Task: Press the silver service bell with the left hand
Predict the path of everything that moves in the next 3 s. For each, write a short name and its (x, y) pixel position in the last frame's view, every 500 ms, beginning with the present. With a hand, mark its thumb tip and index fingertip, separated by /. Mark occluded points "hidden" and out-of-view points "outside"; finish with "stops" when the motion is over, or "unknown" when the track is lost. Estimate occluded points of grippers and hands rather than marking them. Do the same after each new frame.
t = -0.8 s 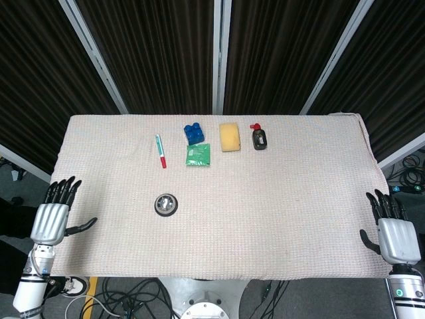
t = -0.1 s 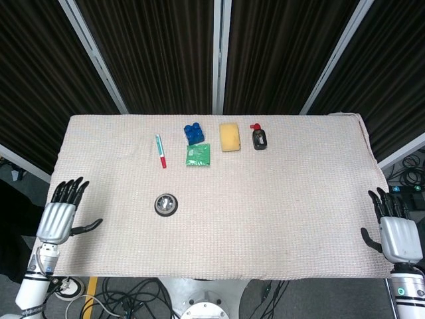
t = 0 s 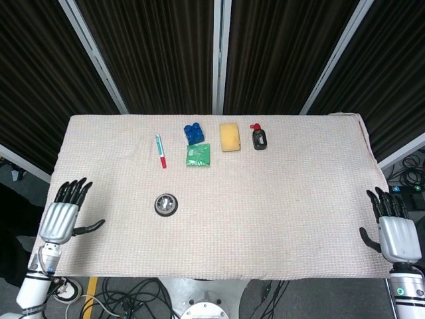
left hand: (104, 221)/(92, 182) (134, 225)/(129, 188) (167, 233)/(165, 197) (179, 227)/(180, 190) stops
right hand: (361, 229)/(367, 191) (360, 227)/(365, 189) (365, 226)/(371, 188) (369, 225)/(376, 188) stops

